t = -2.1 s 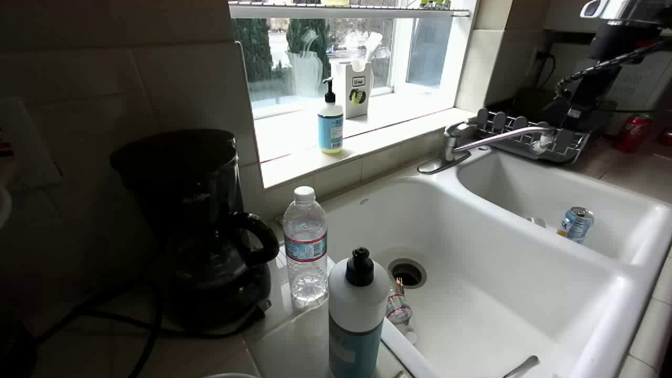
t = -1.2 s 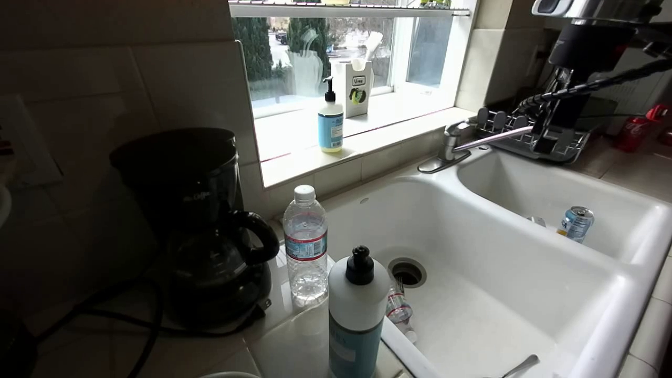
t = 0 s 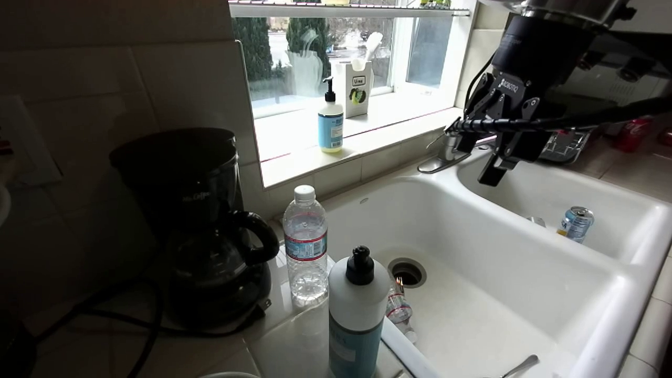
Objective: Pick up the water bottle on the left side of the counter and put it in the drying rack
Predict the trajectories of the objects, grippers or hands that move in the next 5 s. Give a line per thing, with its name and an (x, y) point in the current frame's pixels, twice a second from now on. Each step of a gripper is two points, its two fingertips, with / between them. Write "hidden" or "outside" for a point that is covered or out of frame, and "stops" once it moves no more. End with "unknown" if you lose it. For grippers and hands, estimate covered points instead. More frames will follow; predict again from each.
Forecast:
black robot gripper: (488, 183)/(463, 150) (436, 180)/(422, 146) (383, 195)/(376, 160) (329, 211)/(331, 175) (316, 213)/(319, 180) (313, 214)/(316, 185) (312, 208)/(313, 194) (311, 210)/(313, 189) (310, 211)/(314, 184) (310, 213)/(314, 179) (307, 218)/(310, 193)

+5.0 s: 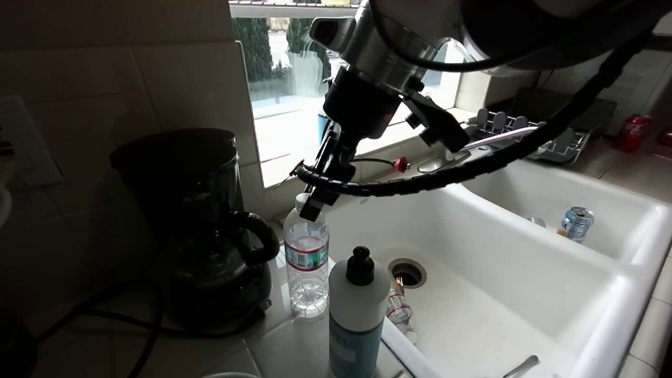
clear plastic water bottle: (307, 257) (305, 254) (329, 210) (424, 118) (463, 86) (486, 68) (553, 29) (585, 34) (596, 42) (599, 57) (592, 74)
black robot gripper: (307, 218)/(310, 193) (307, 215)/(309, 198) (336, 166)/(336, 152) (441, 69)/(436, 55) (482, 38)/(476, 26) (506, 23)/(499, 13) outside outside (633, 8)/(621, 7) (625, 20)/(613, 19) (616, 40)/(605, 38)

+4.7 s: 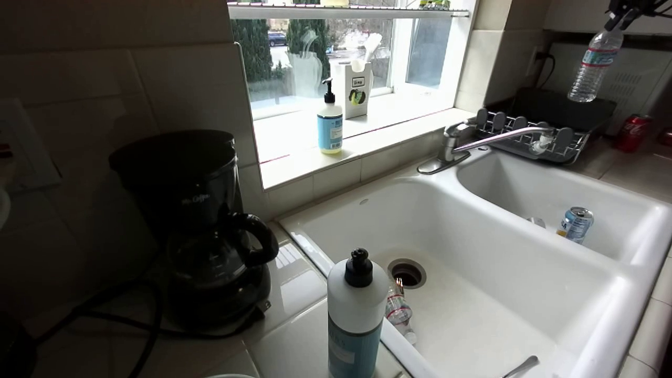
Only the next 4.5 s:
clear plastic water bottle: (595, 64) (588, 83) (584, 92) (575, 99) (570, 104) (566, 110) stops
black robot gripper: (620, 29)/(608, 27) (614, 49)/(602, 47) (608, 59)/(595, 57) (599, 68)/(586, 66) (593, 73)/(581, 71) (587, 81)/(574, 79) (590, 84)/(572, 77) (598, 81)/(572, 75) (609, 62)/(578, 64) (610, 46)/(583, 49)

